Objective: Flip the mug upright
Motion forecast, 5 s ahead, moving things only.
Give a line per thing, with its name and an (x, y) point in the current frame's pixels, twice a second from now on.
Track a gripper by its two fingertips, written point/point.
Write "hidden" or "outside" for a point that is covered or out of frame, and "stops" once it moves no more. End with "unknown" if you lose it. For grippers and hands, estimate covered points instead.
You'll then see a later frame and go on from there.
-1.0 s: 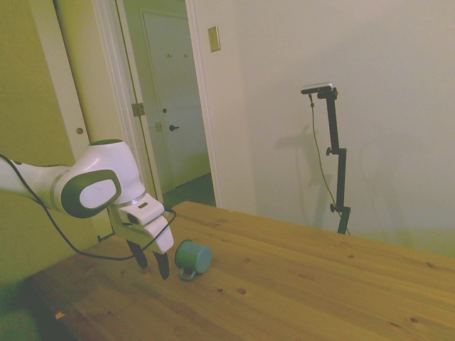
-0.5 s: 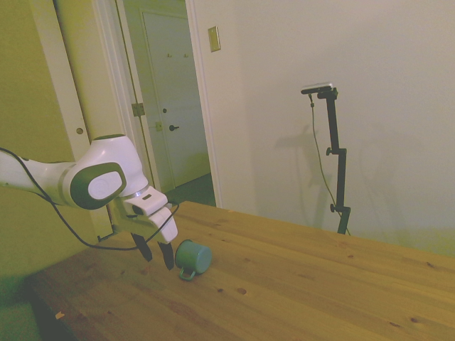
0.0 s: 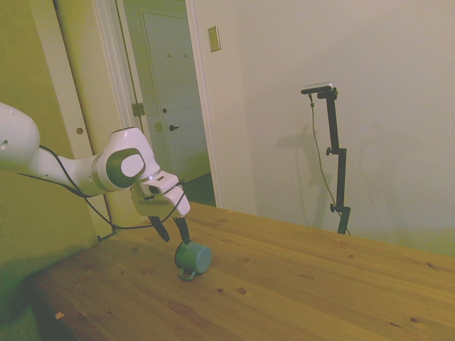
green enamel mug: (193, 259) (193, 259) (193, 259) (193, 259) (193, 259) (193, 259) (195, 260) (201, 261) (201, 255) (201, 244) (199, 235)
gripper: (187, 241)/(169, 239) (185, 238)/(169, 240) (186, 237)/(173, 243) (190, 234)/(179, 244) (196, 236)/(187, 248) (199, 236)/(192, 250) (200, 237)/(193, 250) (202, 246)/(198, 252) (205, 250)/(204, 253) (202, 233)/(202, 233) (207, 236)/(207, 236)

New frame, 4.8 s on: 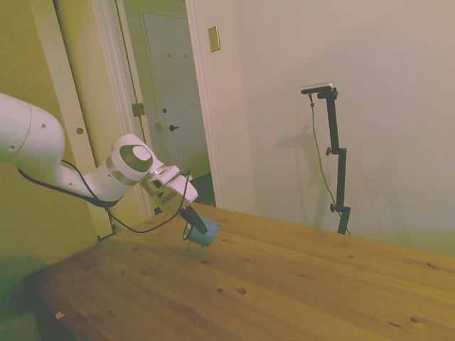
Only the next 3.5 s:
green enamel mug: (200, 233) (198, 239) (176, 251) (173, 256) (175, 258) stops
gripper: (205, 231)/(205, 231) (203, 242)/(203, 242) (182, 254)/(182, 254) (180, 260)/(180, 260) (183, 261)/(183, 261) (187, 263)/(183, 261) (190, 252)/(179, 249) (169, 238)/(150, 235)

